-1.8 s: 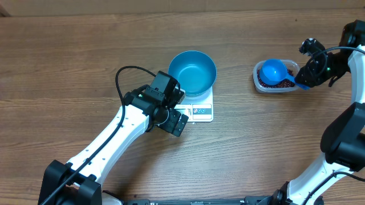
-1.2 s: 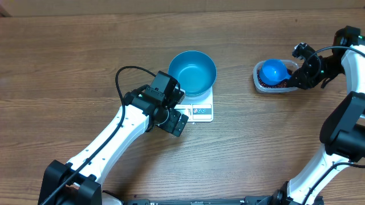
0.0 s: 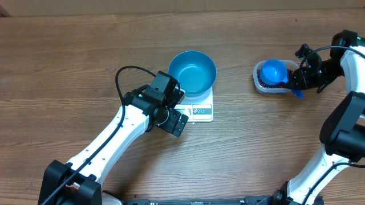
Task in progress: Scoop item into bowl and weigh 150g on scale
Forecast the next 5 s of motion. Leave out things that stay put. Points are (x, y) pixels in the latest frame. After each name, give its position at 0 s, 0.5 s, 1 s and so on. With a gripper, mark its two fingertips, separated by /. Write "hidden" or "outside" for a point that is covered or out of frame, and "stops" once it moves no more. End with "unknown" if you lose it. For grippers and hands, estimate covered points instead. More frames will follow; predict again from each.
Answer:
blue plastic scoop: (277, 74) (276, 75) (276, 75) (276, 75) (276, 75) (277, 75) (277, 75) (278, 75) (282, 69) (289, 58) (293, 64)
robot's right gripper: (287, 87)/(294, 86) (276, 91)/(285, 94) (290, 83)/(311, 92) (276, 94)/(297, 101) (280, 97)/(287, 100) (274, 94)/(280, 96) (271, 97)/(274, 98) (272, 96)/(272, 96) (276, 89)/(276, 89) (285, 79)/(285, 79) (285, 90)/(285, 90)

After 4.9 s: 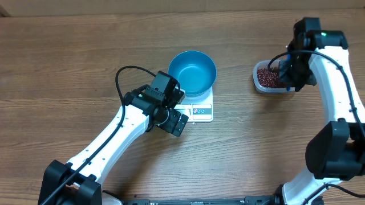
blue plastic scoop: (293, 64) hidden hidden (279, 77) (274, 77) hidden hidden hidden hidden (280, 76) (274, 75)
robot's right gripper: (287, 86)/(287, 86) (287, 96)/(287, 96) (284, 100)/(284, 100) (273, 101)/(273, 101) (271, 100)/(271, 100) (288, 99)/(288, 99) (289, 101)/(289, 101) (283, 101)/(283, 101) (284, 101)/(284, 101) (274, 102)/(274, 102) (264, 100)/(264, 100)

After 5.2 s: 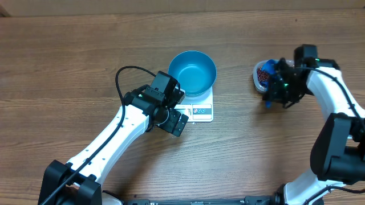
blue plastic scoop: (272, 75) (287, 73) (285, 76) (285, 75) (284, 75) (284, 76) (285, 76) (292, 74) (291, 73) hidden hidden
robot's right gripper: (265, 99)/(265, 99) (276, 93)/(276, 93) (276, 95)/(282, 99) (280, 87)/(288, 91) (278, 94)/(284, 96) (279, 98)/(280, 98) (279, 98)/(279, 98) (285, 95)/(286, 95) (284, 95)/(285, 95) (295, 89)/(295, 89) (294, 93)/(294, 93)

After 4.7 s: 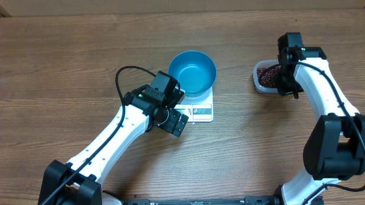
robot's right gripper: (295, 90)/(295, 90) (293, 94)/(293, 94) (292, 96)/(292, 96) (292, 97)/(292, 97) (290, 97)/(290, 97) (283, 98)/(283, 98) (271, 97)/(271, 97) (280, 93)/(280, 93) (289, 100)/(289, 100) (278, 101)/(278, 101) (265, 98)/(265, 98)

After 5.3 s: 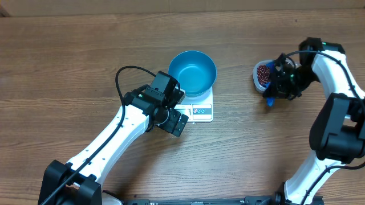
blue plastic scoop: (274, 76) (281, 75) (287, 73) (286, 64) (235, 57) (194, 58) (194, 63) (197, 61) (199, 67) (196, 70) (194, 73)
robot's right gripper: (265, 96)/(265, 96) (273, 91)/(273, 91) (281, 91)/(281, 91) (281, 84)/(281, 84) (234, 79)/(234, 79) (198, 79)/(198, 79) (201, 83)/(201, 83) (208, 79)/(208, 79) (209, 78)/(209, 78) (208, 75)/(208, 75) (205, 82)/(205, 82)

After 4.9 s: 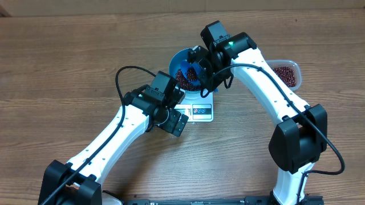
blue plastic scoop: (194, 73) (196, 69) (198, 63) hidden hidden hidden (217, 32) (216, 29) (209, 42) (224, 37) (256, 47)
robot's right gripper: (205, 84)/(205, 84) (206, 78)/(206, 78) (209, 74)/(209, 74) (207, 74)/(207, 74) (208, 71)/(208, 71) (212, 62)/(212, 62) (230, 46)/(230, 46) (221, 44)/(221, 44) (215, 57)/(215, 57) (220, 47)/(220, 47) (262, 66)/(262, 66)

